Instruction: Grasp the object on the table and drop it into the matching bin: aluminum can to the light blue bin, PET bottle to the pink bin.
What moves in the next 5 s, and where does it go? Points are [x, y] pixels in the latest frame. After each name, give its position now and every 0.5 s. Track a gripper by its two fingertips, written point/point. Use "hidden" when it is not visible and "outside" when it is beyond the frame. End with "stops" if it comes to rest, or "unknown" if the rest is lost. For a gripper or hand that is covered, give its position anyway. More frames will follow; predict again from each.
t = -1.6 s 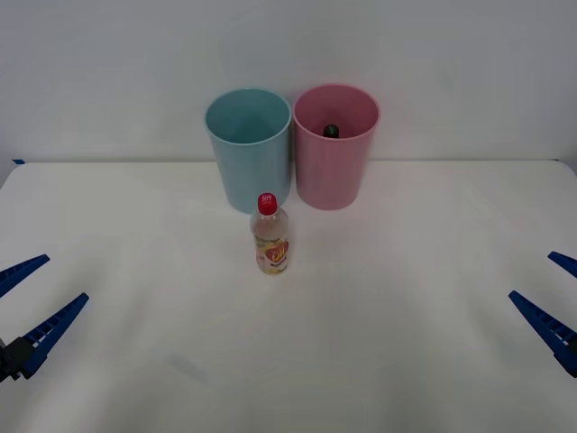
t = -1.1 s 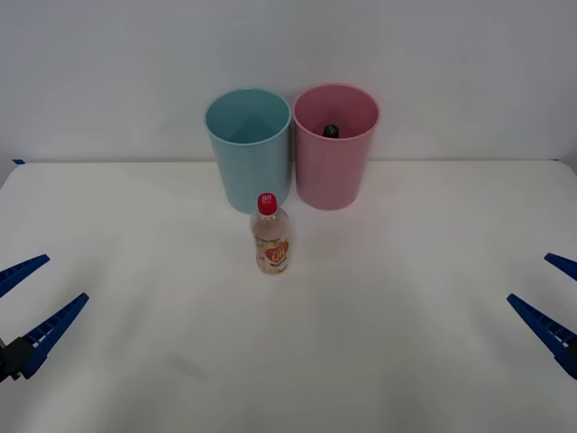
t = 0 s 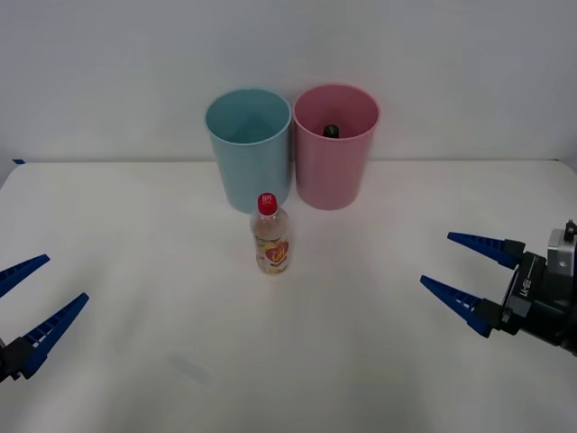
clear PET bottle with red cap: [270, 235] [270, 235] [270, 235] [270, 235] [270, 235] [270, 235] [269, 234] [268, 233] [276, 223] [291, 204] [306, 186]
robot's right gripper: [427, 279]/[451, 239] [402, 267]/[430, 231] [346, 268]/[372, 230] [310, 263]/[338, 225] [285, 257]/[312, 221] [259, 255]/[287, 219] [243, 252]/[272, 217] [250, 242]/[266, 224] [256, 234]/[263, 226] [267, 228]/[275, 220] [285, 199]/[294, 191]

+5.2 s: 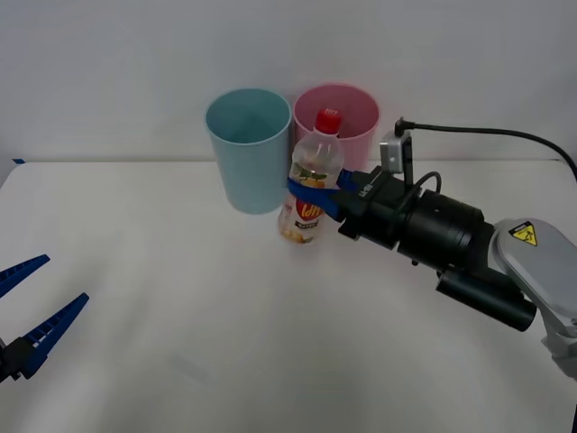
clear PET bottle with red cap: [312, 179] [335, 122] [343, 65] [350, 11] [343, 7] [335, 35] [318, 89] [318, 96] [319, 101] stops
robot's right gripper: [295, 177]/[303, 171] [319, 107]/[327, 103] [330, 44]/[340, 39] [335, 2]/outside outside [323, 8]/outside [308, 23]/[350, 1] [321, 52]/[361, 24] [351, 107]/[387, 74] [391, 198]/[416, 151] [438, 277]/[455, 223]

